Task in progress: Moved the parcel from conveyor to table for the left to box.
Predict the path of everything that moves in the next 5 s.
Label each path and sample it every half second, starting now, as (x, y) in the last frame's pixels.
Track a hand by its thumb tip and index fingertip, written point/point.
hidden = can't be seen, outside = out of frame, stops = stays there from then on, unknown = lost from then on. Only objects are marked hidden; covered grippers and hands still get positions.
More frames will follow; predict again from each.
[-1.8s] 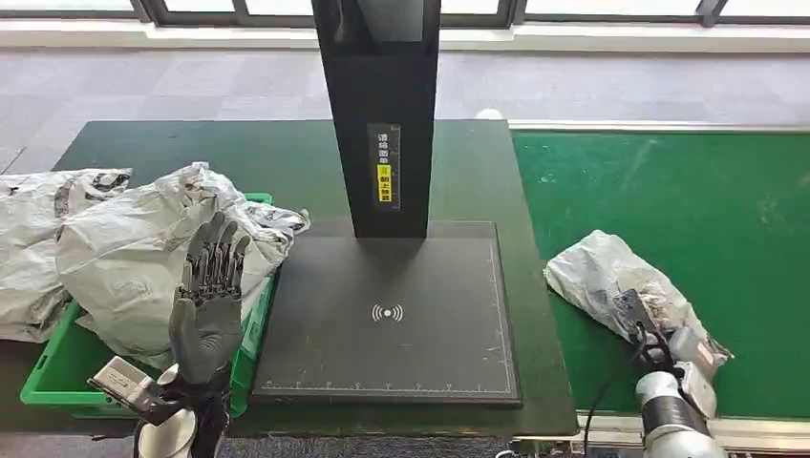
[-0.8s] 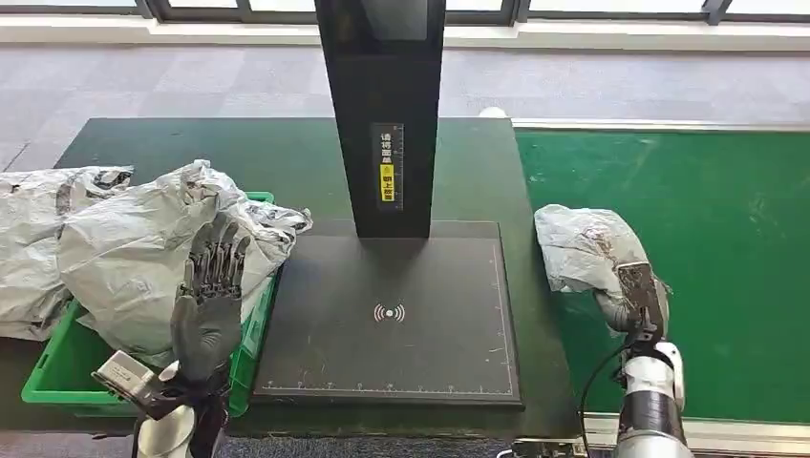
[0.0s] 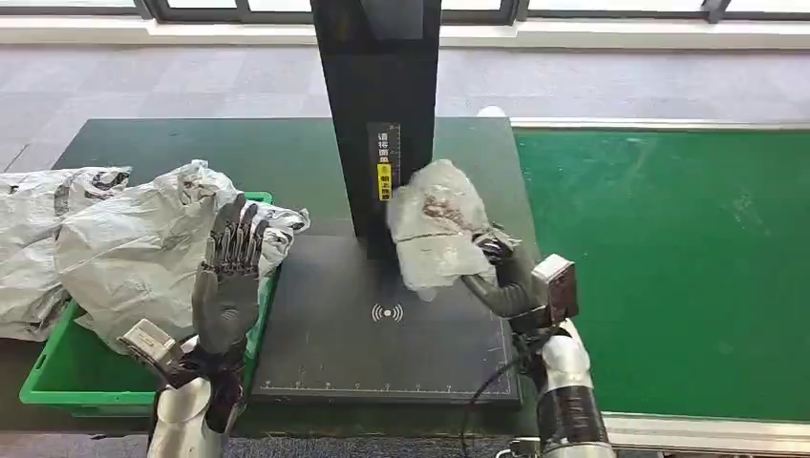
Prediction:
grey plastic parcel: (443, 230) (354, 233) (345, 242) (383, 267) (415, 291) (430, 302) (430, 302) (430, 302) (434, 302) (444, 301) (453, 300)
left robot hand: (204, 273)/(224, 206) (215, 268)/(236, 204) (217, 278)/(236, 216) (208, 290)/(227, 228) (181, 301)/(198, 230) (130, 308)/(140, 226) (133, 296)/(145, 214) (223, 294)/(222, 215) (368, 302)/(352, 233) (399, 328)/(391, 275) (430, 354)/(430, 316)
right robot hand: (464, 277)/(476, 238) (399, 275)/(398, 223) (401, 253)/(400, 201) (440, 239)/(456, 193) (471, 240)/(503, 182) (472, 239)/(503, 180) (467, 232)/(487, 178) (512, 244)/(519, 177) (576, 274)/(586, 176) (600, 284)/(628, 175) (623, 295)/(670, 175)

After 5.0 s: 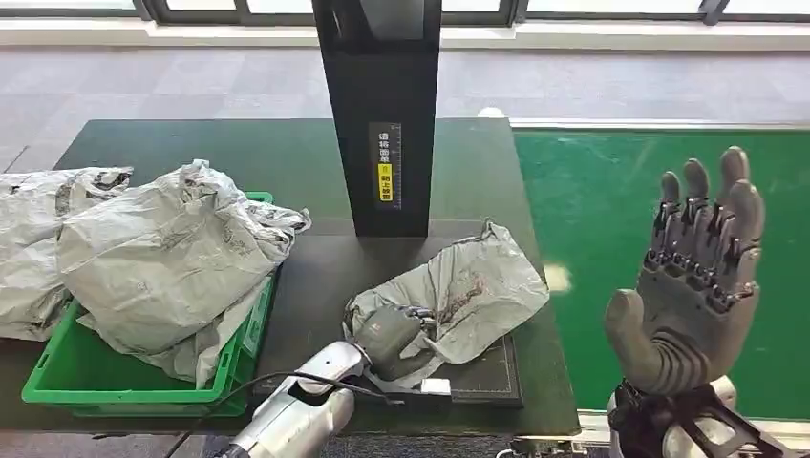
grey plastic parcel: (453, 300) (435, 284) (411, 263) (382, 237) (202, 192) (137, 215) (151, 231) (152, 234) (161, 240) stops
left robot hand: (430, 354)/(430, 316) (418, 338)/(417, 293) (386, 325)/(381, 276) (342, 314)/(330, 263) (210, 291)/(180, 257) (111, 281)/(76, 271) (164, 269)/(131, 257) (172, 261)/(109, 233) (157, 254)/(101, 232) (165, 261)/(111, 232) (125, 262)/(97, 196)
right robot hand: (623, 295)/(670, 175) (637, 304)/(687, 184) (643, 310)/(693, 189) (644, 315)/(691, 192) (644, 310)/(696, 190) (647, 306)/(701, 190) (650, 300)/(707, 183) (644, 295)/(703, 179) (643, 291)/(701, 178) (649, 287)/(709, 178) (656, 285)/(718, 183)

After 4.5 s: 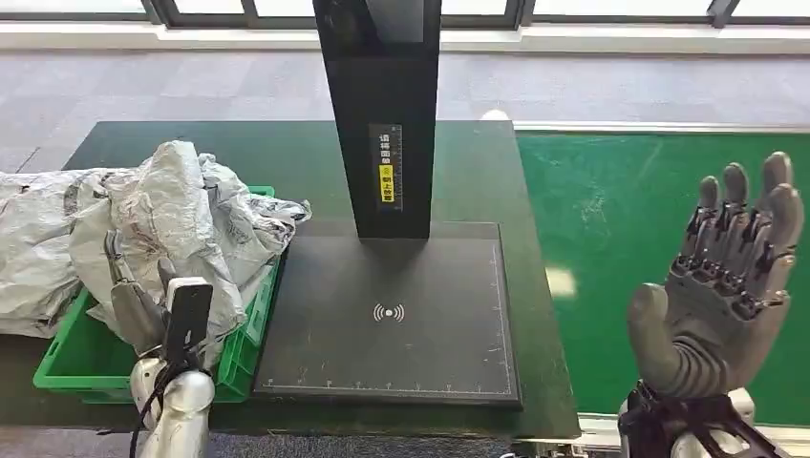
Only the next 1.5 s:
left robot hand: (165, 261)/(111, 232) (125, 262)/(97, 196) (201, 274)/(199, 200) (261, 283)/(280, 204)
right robot hand: (649, 287)/(709, 178) (656, 285)/(718, 183) (689, 309)/(708, 187) (715, 328)/(700, 190)

